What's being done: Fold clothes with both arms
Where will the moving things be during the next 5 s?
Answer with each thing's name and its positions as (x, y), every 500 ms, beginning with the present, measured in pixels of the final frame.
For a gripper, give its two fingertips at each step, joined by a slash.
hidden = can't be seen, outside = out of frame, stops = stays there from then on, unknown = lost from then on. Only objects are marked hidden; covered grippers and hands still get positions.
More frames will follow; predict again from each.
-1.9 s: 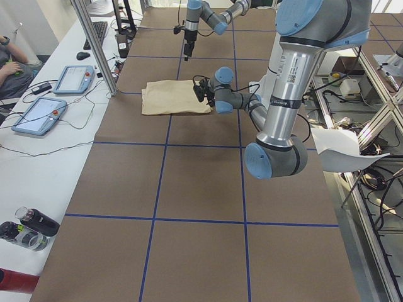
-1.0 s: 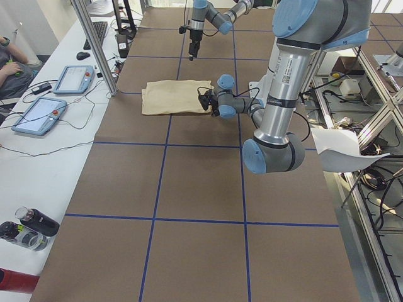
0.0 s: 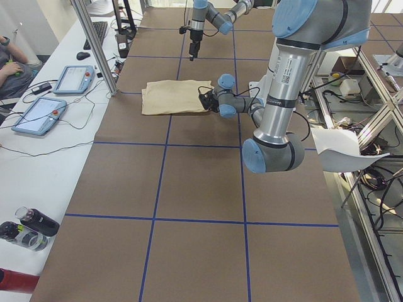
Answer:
robot's right gripper: (193, 62)/(196, 59) (202, 75)/(208, 71) (211, 85)/(217, 80) (210, 91)/(216, 85) (210, 91)/(216, 85) (210, 91)/(216, 86) (211, 91)/(215, 87) (213, 90)/(213, 90) stops

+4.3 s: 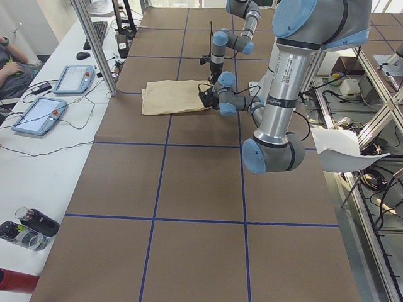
cream folded shirt: (176, 98) (176, 97) (178, 96) (187, 97) (197, 97) (197, 97) (191, 96) (186, 96) stops
robot's left gripper: (209, 106)/(209, 105) (209, 106)/(209, 105) (212, 102)/(212, 101) (225, 101)/(225, 101) (236, 102)/(236, 102) (232, 99)/(232, 99) (206, 92)/(206, 91) (180, 95)/(180, 95) (177, 100)/(177, 100) (175, 104)/(174, 102) (173, 108)/(168, 96)
robot's right gripper: (213, 88)/(213, 88) (212, 87)/(212, 87) (215, 86)/(215, 86) (226, 83)/(226, 82) (233, 81)/(233, 81) (226, 77)/(226, 77) (207, 70)/(207, 70) (181, 69)/(181, 69) (173, 76)/(173, 76) (172, 78)/(172, 78) (170, 80)/(173, 79)

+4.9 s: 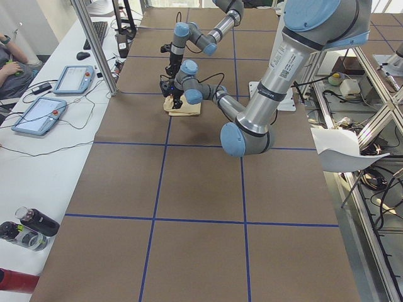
robot's left gripper: (173, 108)/(169, 97) (168, 109)/(163, 96) (166, 114)/(162, 100) (166, 115)/(162, 101) (165, 115)/(162, 100) (166, 114)/(162, 99) (165, 114)/(161, 99) (168, 119)/(167, 104) (166, 135)/(164, 118) (160, 143)/(158, 126) (161, 163)/(163, 146)
robot's right gripper: (171, 80)/(173, 79) (168, 81)/(175, 78) (176, 87)/(181, 81) (180, 93)/(181, 84) (173, 96)/(174, 87) (161, 92)/(163, 82) (154, 86)/(156, 77) (158, 69)/(160, 60) (170, 46)/(172, 39) (176, 37)/(178, 31) (179, 29)/(181, 22)

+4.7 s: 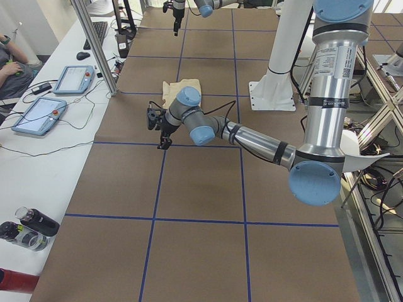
robot's left gripper: (159, 149)/(157, 132) (163, 172)/(167, 155) (159, 203)/(171, 187) (169, 213)/(180, 194) (181, 217)/(189, 196) (188, 220)/(192, 198) stops
robot's right gripper: (176, 35)/(179, 28) (182, 25)/(182, 18) (191, 15)/(190, 9) (199, 9)/(198, 5) (203, 8)/(203, 3) (206, 7)/(205, 4) (208, 6)/(207, 2) (205, 5)/(206, 1) (202, 4)/(204, 0) (203, 7)/(204, 2) (203, 9)/(204, 5)

